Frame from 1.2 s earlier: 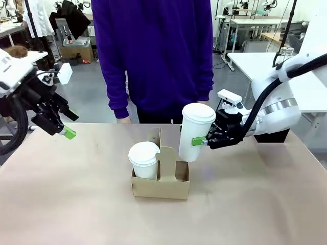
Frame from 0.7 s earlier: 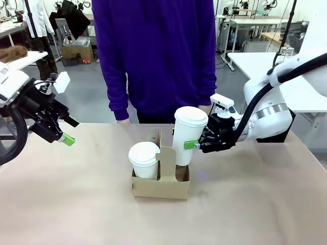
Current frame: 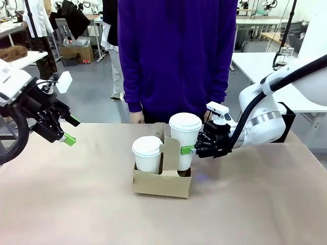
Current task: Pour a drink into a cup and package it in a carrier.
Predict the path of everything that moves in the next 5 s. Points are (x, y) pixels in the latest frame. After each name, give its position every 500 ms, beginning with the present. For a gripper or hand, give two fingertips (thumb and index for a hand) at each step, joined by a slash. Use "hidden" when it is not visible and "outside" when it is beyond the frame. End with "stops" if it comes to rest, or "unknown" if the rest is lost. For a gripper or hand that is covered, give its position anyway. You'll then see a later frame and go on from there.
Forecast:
white lidded paper cup: (184, 141) (182, 143) (181, 147) (180, 153) (180, 160) (181, 163) stops
robot's right gripper: (170, 139)/(181, 150) (168, 142)/(180, 152) (167, 145)/(179, 157) (166, 152)/(177, 164) (167, 161)/(179, 173) (169, 160)/(184, 174) (172, 157)/(187, 172) (181, 149)/(194, 164) (211, 136)/(218, 148) (270, 127)/(265, 135) (280, 136)/(273, 142)

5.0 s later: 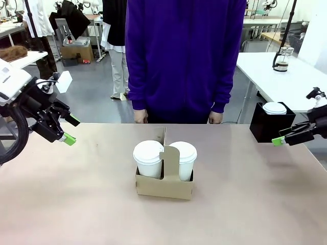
white lidded paper cup: (182, 165) (182, 165) (182, 165) (182, 159) (190, 134) (211, 98) (251, 74) (286, 63) (302, 63) stops
white lidded paper cup: (149, 164) (149, 164) (149, 164) (150, 161) (170, 139) (203, 102) (238, 74) (271, 62) (287, 62) stops
brown cardboard cup carrier: (165, 171) (165, 171) (165, 171) (165, 167) (179, 143) (206, 105) (244, 78) (277, 65) (294, 64) stops
hand on the left: (147, 121)/(143, 126) (151, 121)/(148, 125) (167, 121)/(158, 128) (170, 128)/(162, 132) (184, 110)/(178, 114) (211, 77)/(205, 82) (252, 53)/(248, 58) (289, 43)/(287, 48) (305, 44)/(302, 50) (300, 44)/(297, 51) outside
hand on the right: (210, 122)/(214, 125) (211, 122)/(214, 125) (211, 122)/(214, 124) (208, 113)/(210, 117) (202, 100)/(203, 105) outside outside outside outside outside (221, 103)/(226, 105)

